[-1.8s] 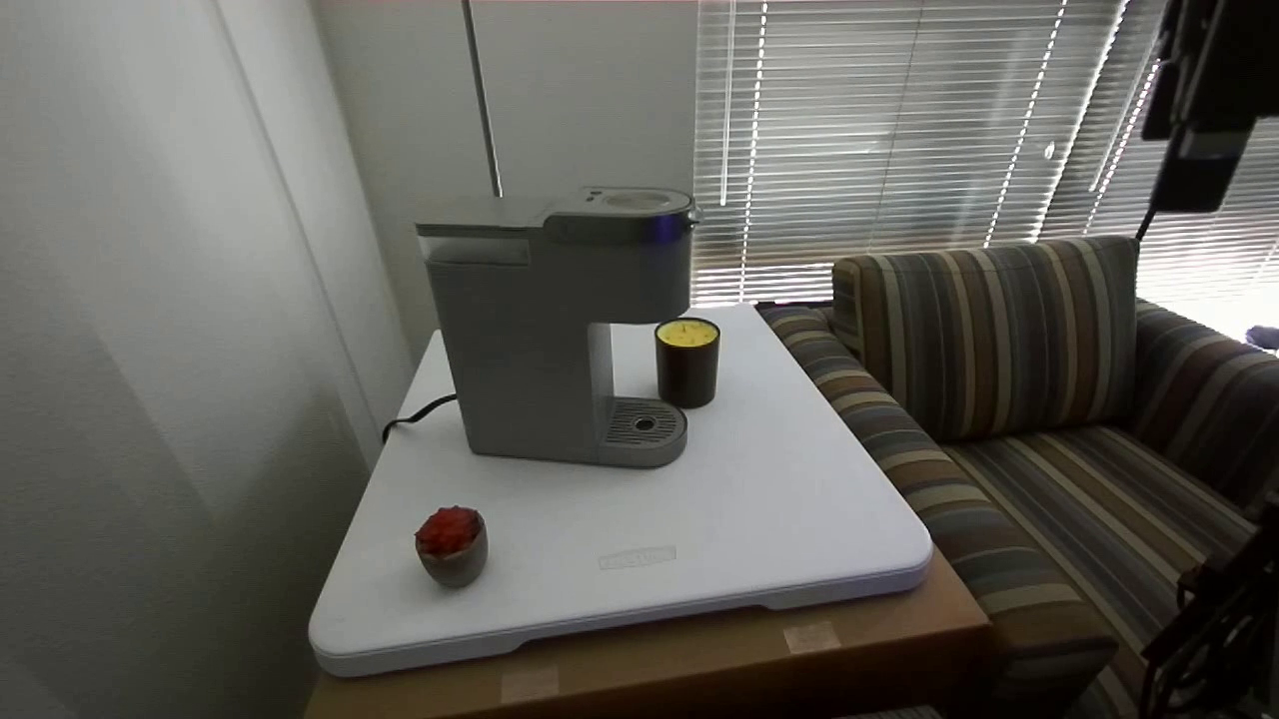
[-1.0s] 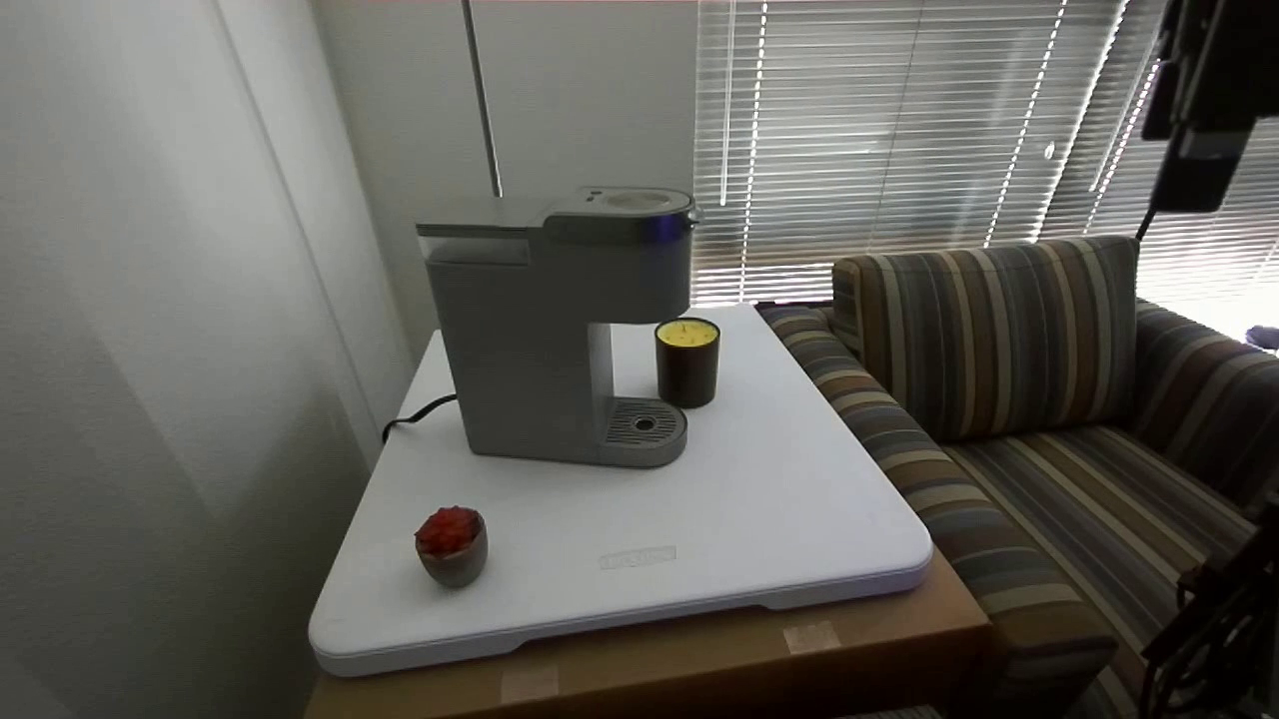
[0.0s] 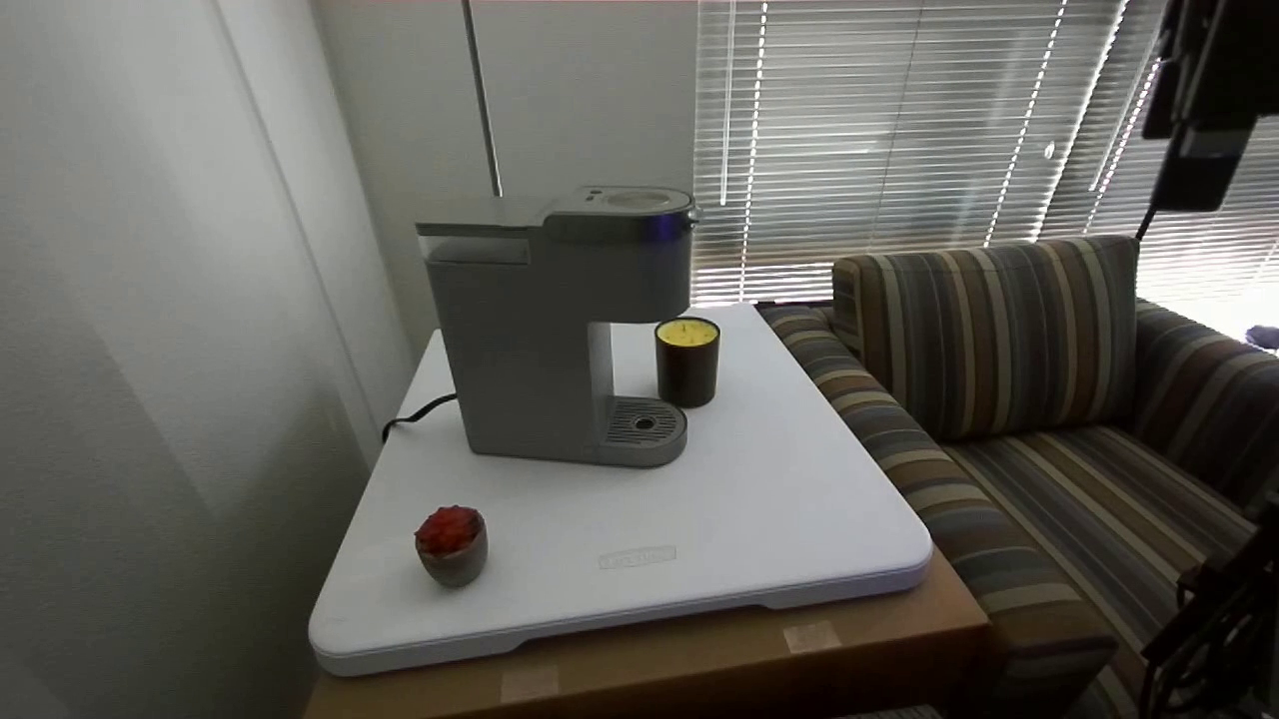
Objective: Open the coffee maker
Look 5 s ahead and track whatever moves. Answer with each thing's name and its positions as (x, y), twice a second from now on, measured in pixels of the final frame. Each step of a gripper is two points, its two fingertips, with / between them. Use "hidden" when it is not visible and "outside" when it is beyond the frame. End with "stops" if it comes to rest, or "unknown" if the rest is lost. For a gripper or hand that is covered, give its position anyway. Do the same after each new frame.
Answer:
gripper: (1158, 135)/(1181, 203) (1158, 135)/(1181, 203) (1158, 135)/(1181, 203) (1097, 195)/(1110, 271) (1128, 167)/(1132, 240) (1000, 133)/(988, 206) (972, 152)/(954, 214) (920, 146)/(895, 202) (834, 210)/(804, 249) (740, 202)/(715, 221) (747, 211)/(740, 215)

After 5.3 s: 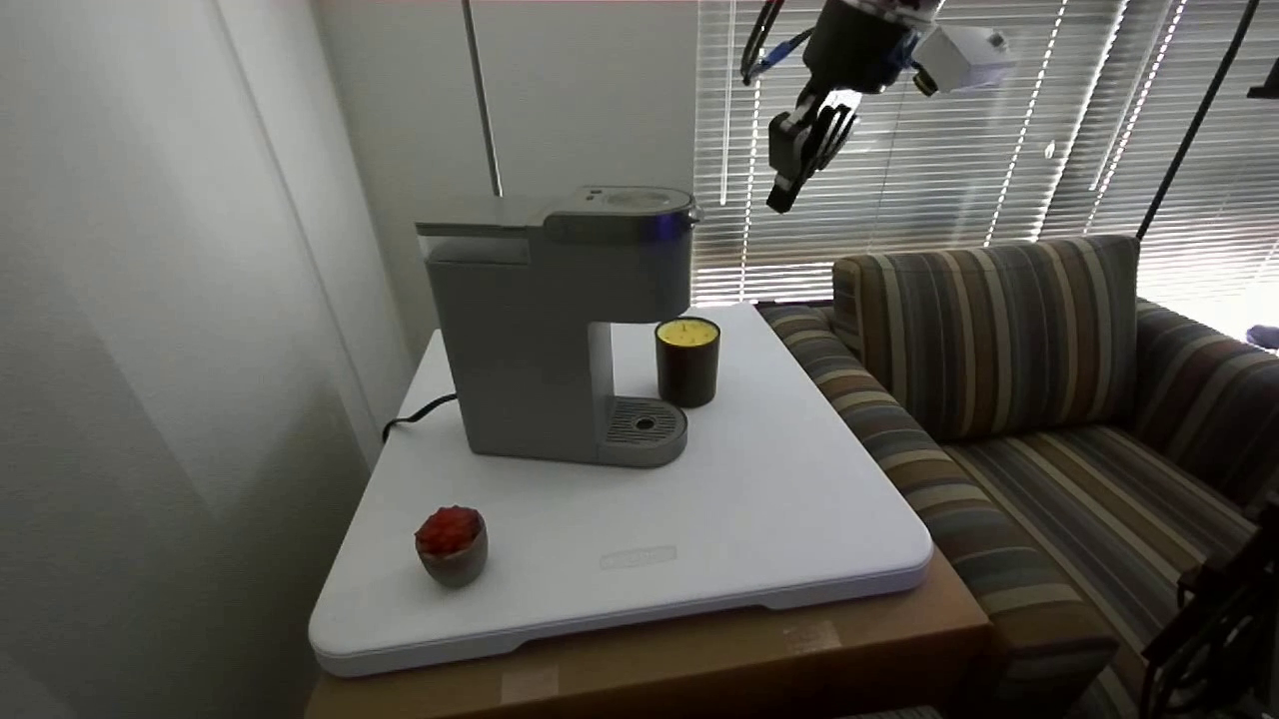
gray coffee maker: (552, 324) (552, 324) (552, 324) (548, 324) (545, 324) (541, 323) (531, 317) stops
gripper: (773, 206)/(773, 206) (793, 255)/(793, 255) (748, 268)/(747, 268) (710, 246)/(709, 246) (695, 245)/(694, 245) (690, 224)/(689, 223) (663, 182)/(663, 181) (646, 166)/(645, 166) (634, 81)/(633, 80) (702, 83)/(701, 82) (697, 143)/(696, 143)

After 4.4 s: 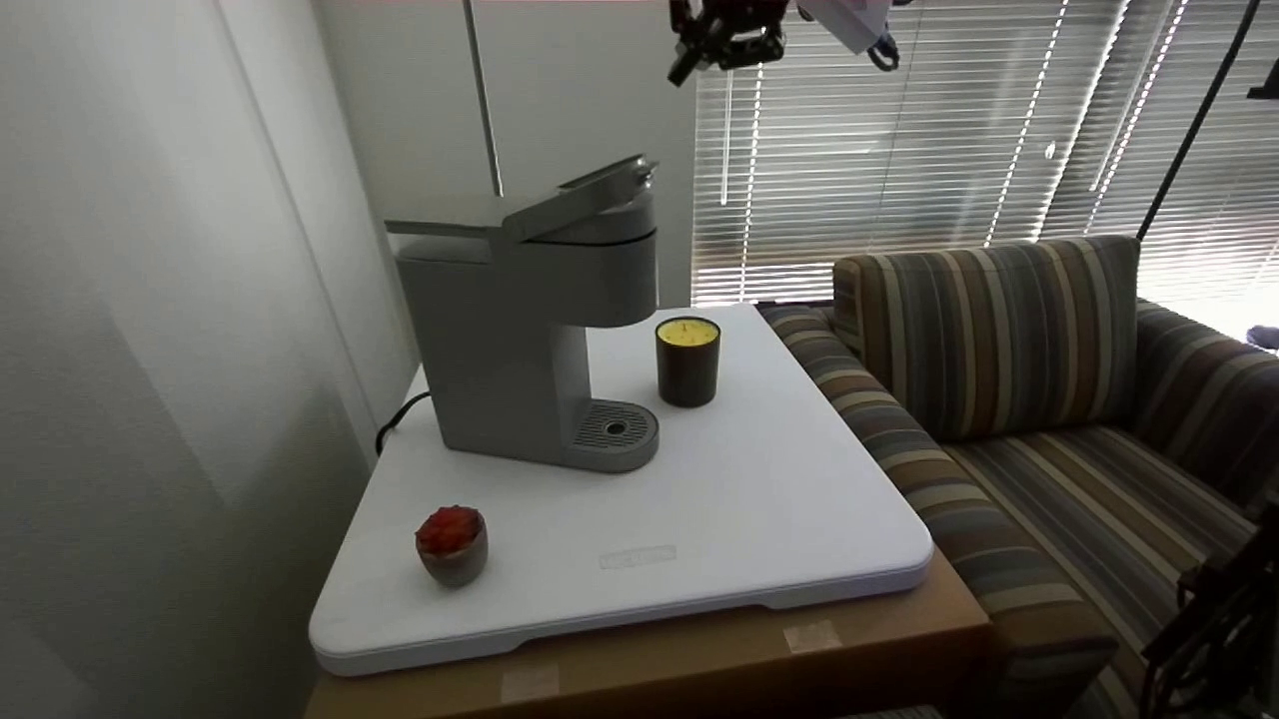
gripper: (669, 74)/(669, 74) (714, 128)/(714, 128) (687, 187)/(686, 186) (667, 174)/(666, 174) (645, 156)/(644, 155) (676, 149)/(676, 149) (690, 171)/(689, 171) (678, 192)/(677, 191) (655, 184)/(654, 183) (647, 172)/(646, 172) (630, 143)/(629, 142)

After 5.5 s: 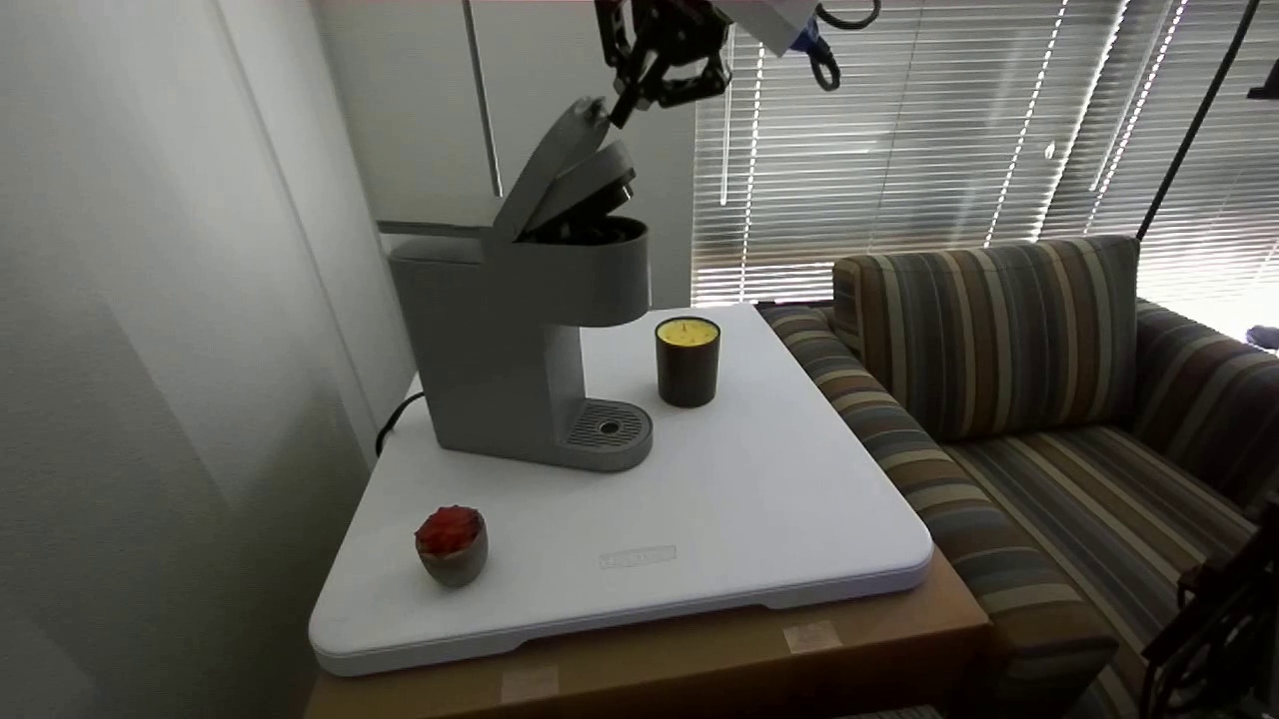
gripper: (612, 119)/(611, 118) (590, 102)/(590, 102) (569, 81)/(569, 80) (564, 85)/(563, 84) (552, 81)/(551, 81) (538, 74)/(537, 73) (519, 68)/(519, 67) (514, 66)/(513, 65) (522, 35)/(522, 34) (534, 4)/(533, 3) (538, 21)/(536, 20)

